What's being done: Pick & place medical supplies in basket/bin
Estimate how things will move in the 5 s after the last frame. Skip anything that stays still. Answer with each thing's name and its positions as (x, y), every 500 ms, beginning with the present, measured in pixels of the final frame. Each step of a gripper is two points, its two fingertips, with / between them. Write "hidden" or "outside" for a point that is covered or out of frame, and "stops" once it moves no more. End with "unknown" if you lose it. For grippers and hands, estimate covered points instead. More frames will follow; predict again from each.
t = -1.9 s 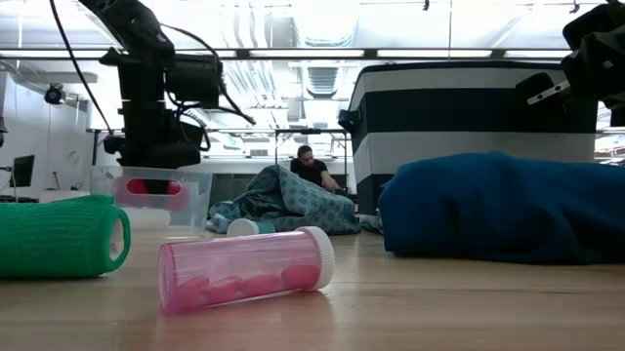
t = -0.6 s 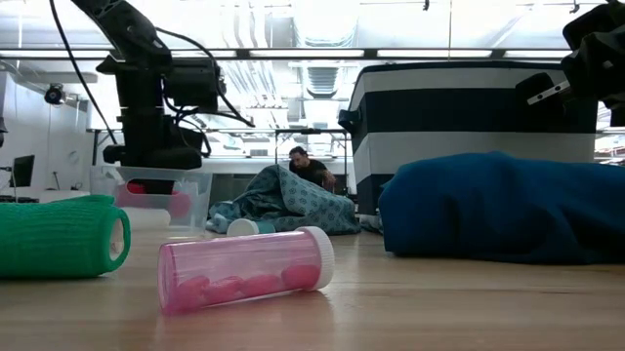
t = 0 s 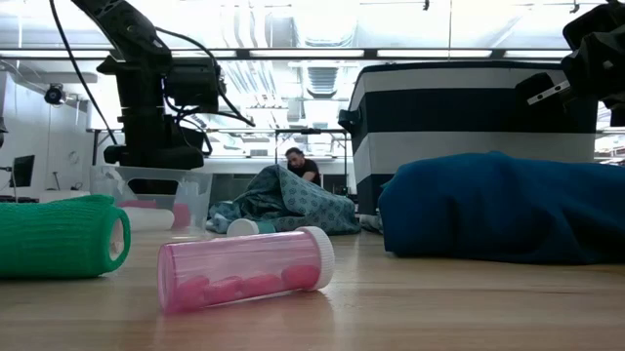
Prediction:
robot's left gripper: (149, 208)/(167, 214) (150, 208)/(167, 214) (158, 189)/(176, 192) (168, 143)/(182, 137) (178, 100)/(181, 80) (170, 86)/(161, 56) (144, 89)/(109, 40) (114, 101)/(41, 38) (90, 152)/outside (74, 205)/outside (74, 227)/outside

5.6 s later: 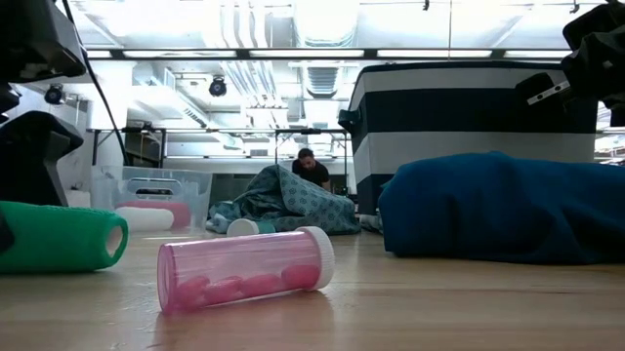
green bandage roll: (45, 237) (44, 238) (45, 236) (49, 200) (57, 112) (64, 23) (102, 58) (139, 92) (151, 122) (148, 157) (148, 180)
robot's left gripper: (72, 237)/(8, 247) (52, 248)/outside (40, 250)/outside (41, 238)/(1, 240) (77, 126)/(51, 104) (89, 51)/(66, 13) (148, 64)/(143, 41) (164, 103)/(171, 91) (150, 133)/(160, 129) (149, 166)/(158, 165) (145, 192)/(155, 190)

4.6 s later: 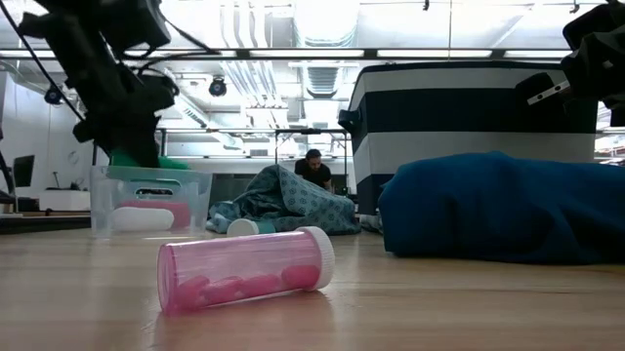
green bandage roll: (148, 168) (147, 184) (150, 191) (156, 214) stops
robot's left gripper: (147, 176)/(157, 174) (147, 195)/(156, 192) (150, 195)/(162, 189) (149, 195)/(165, 188) (149, 195)/(165, 188) (152, 192)/(166, 186) (192, 134)/(206, 121) (220, 83)/(239, 64) (223, 91)/(247, 71) (215, 123)/(252, 101) (210, 169)/(256, 150)

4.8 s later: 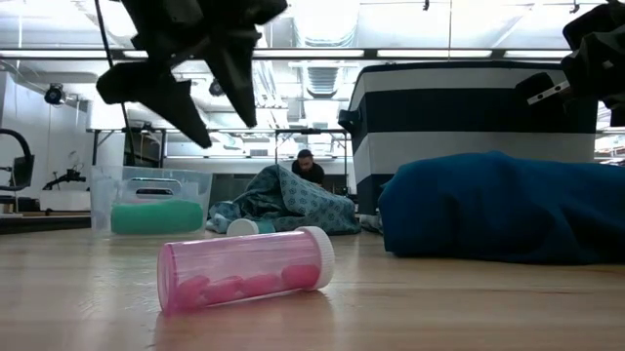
blue pill bottle with white cap: (251, 234) (251, 234) (251, 234) (251, 234) (251, 234) (254, 234) (261, 234) (262, 234) (294, 191) (360, 66) hidden
robot's left gripper: (210, 147)/(253, 127) (216, 174)/(264, 153) (232, 201)/(280, 186) (235, 221)/(283, 212) (234, 239)/(281, 233) (240, 241)/(278, 236) (255, 239)/(279, 235) (257, 239)/(278, 235) (283, 204)/(302, 197) (357, 87)/(375, 68) outside

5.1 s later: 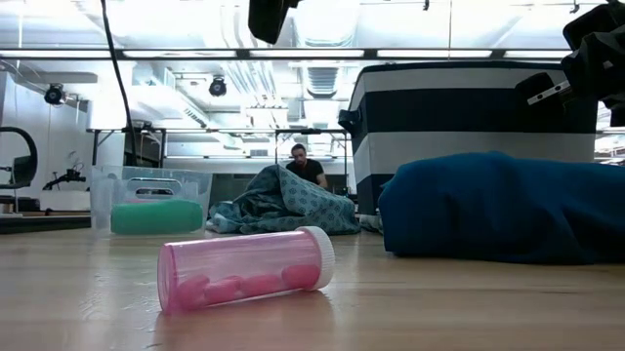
blue pill bottle with white cap: hidden (385, 5) (395, 25) (447, 26) (487, 27) hidden hidden hidden hidden (623, 52) (481, 114)
robot's left gripper: outside (392, 6)/outside (393, 33)/(407, 14) (416, 52)/(432, 33) (515, 18)/outside outside outside outside outside outside (467, 126)/(498, 109)

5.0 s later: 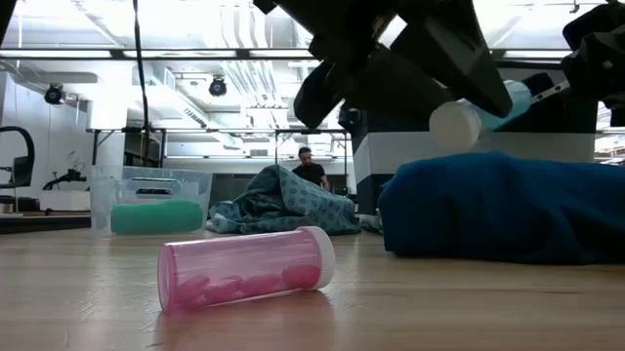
blue pill bottle with white cap: (481, 114) (519, 195) (505, 246) (498, 251) (499, 258) stops
robot's left gripper: (467, 126)/(498, 109) (502, 200)/(544, 180) (491, 244)/(534, 231) (481, 251)/(523, 238) (468, 255)/(542, 233) (492, 80)/(546, 44) outside outside outside outside outside

